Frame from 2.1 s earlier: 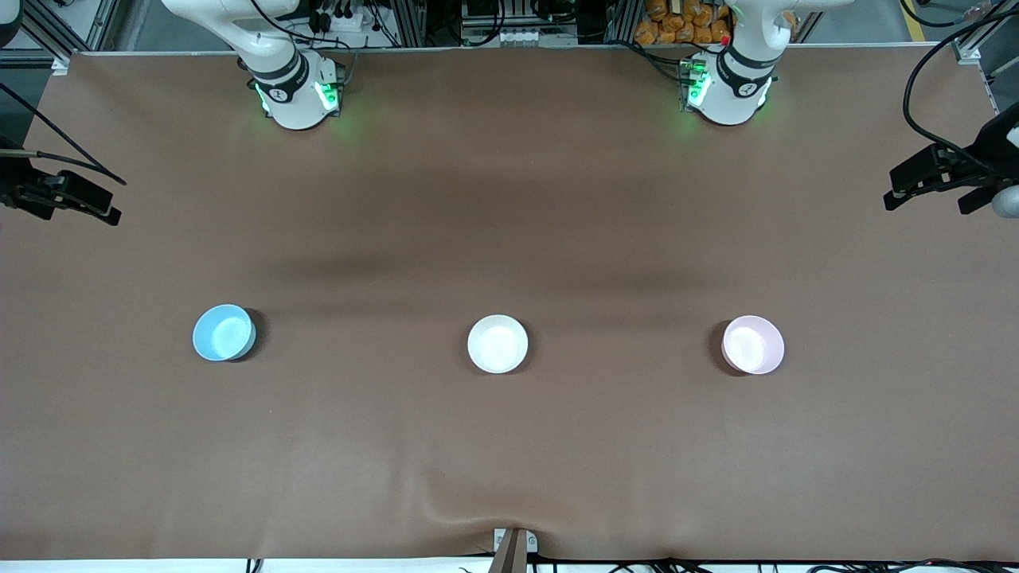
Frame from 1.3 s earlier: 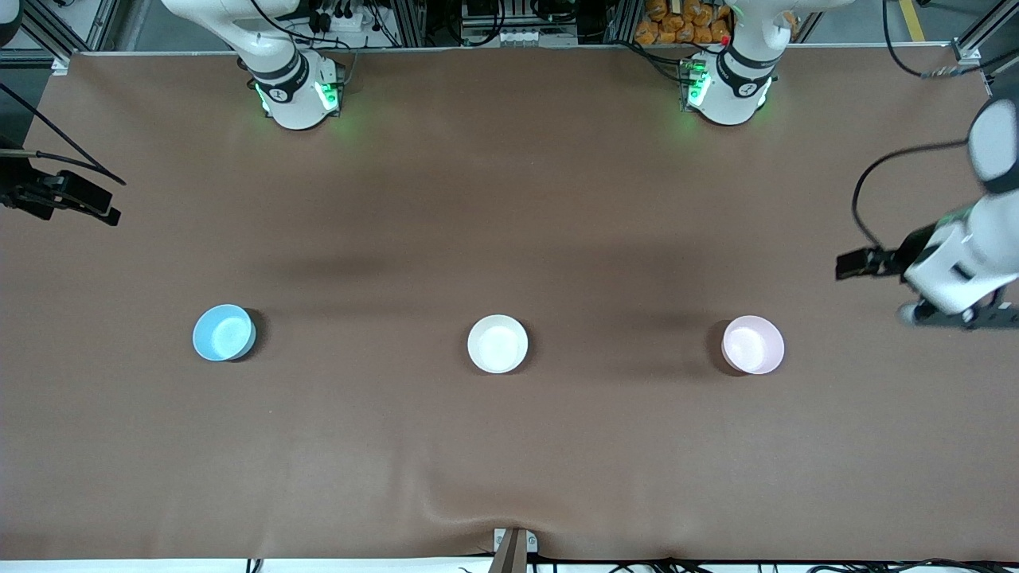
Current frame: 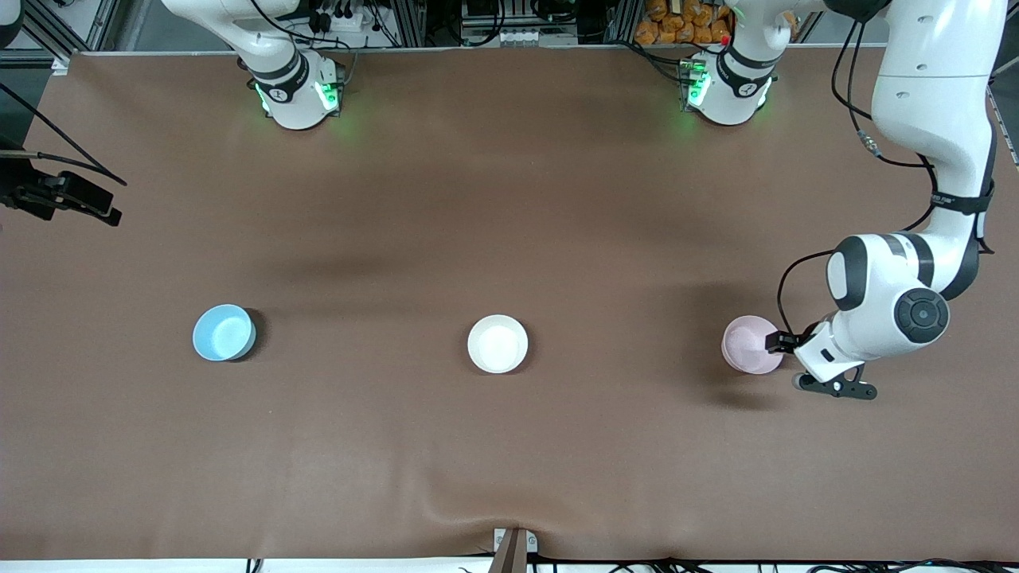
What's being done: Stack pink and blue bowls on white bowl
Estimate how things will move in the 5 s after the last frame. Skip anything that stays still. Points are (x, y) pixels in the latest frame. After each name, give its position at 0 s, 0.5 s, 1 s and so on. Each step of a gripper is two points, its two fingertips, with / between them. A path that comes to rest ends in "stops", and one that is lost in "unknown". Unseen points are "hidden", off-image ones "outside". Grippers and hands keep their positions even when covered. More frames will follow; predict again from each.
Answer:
pink bowl: (753, 344) (751, 345) (736, 349) (662, 339) (588, 330) (534, 325) (509, 336) (498, 342) stops
robot's left gripper: (772, 350)/(810, 356) (774, 355)/(789, 357) (761, 353)/(762, 353) (678, 349)/(679, 349) (603, 330)/(604, 330) (561, 322)/(563, 322) (534, 331)/(536, 331) (524, 340)/(525, 340) (519, 336)/(520, 336) (521, 336)/(522, 336) (512, 342)/(536, 337)
robot's right gripper: (56, 215)/(116, 220) (57, 216)/(118, 221) (64, 224)/(123, 229) (92, 254)/(147, 259) (104, 260)/(156, 267) (118, 281)/(168, 289) (135, 305)/(181, 314) (146, 327)/(188, 336) (171, 325)/(210, 334) (198, 325)/(210, 328) (192, 331)/(194, 332)

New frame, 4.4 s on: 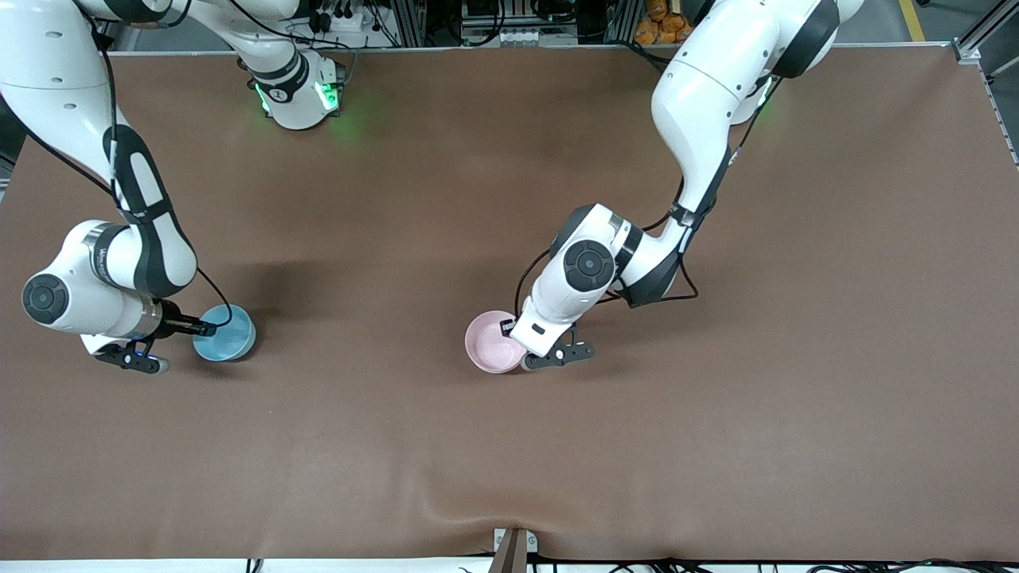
blue bowl: (224, 333) (221, 336) (221, 336) (282, 336) (414, 314) (467, 312) (481, 322) (490, 333) (491, 338) stops
robot's left gripper: (521, 337)/(522, 337) (515, 338)/(530, 335) (526, 356)/(570, 349) (582, 370)/(632, 364) (662, 360)/(716, 354) (769, 333)/(829, 334) (838, 240)/(905, 243) (867, 211)/(934, 214) stops
robot's right gripper: (192, 324)/(213, 329) (199, 329)/(200, 330) (200, 329)/(201, 330) (261, 327)/(263, 328) (389, 303)/(390, 304) (446, 299)/(447, 300) (472, 314)/(474, 314) (471, 322)/(472, 323) (467, 328)/(468, 328) (465, 326)/(473, 330) (403, 336)/(440, 352)

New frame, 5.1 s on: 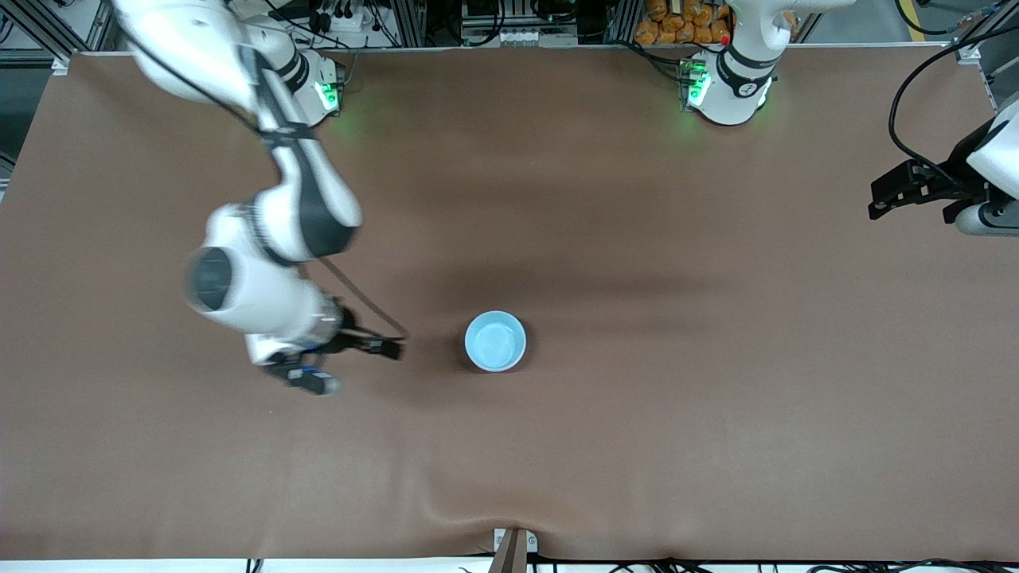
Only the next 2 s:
robot's right gripper: (360, 339)/(399, 353) (219, 324)/(263, 330) (112, 243)/(168, 242) (96, 210)/(156, 206) (72, 198)/(134, 195)

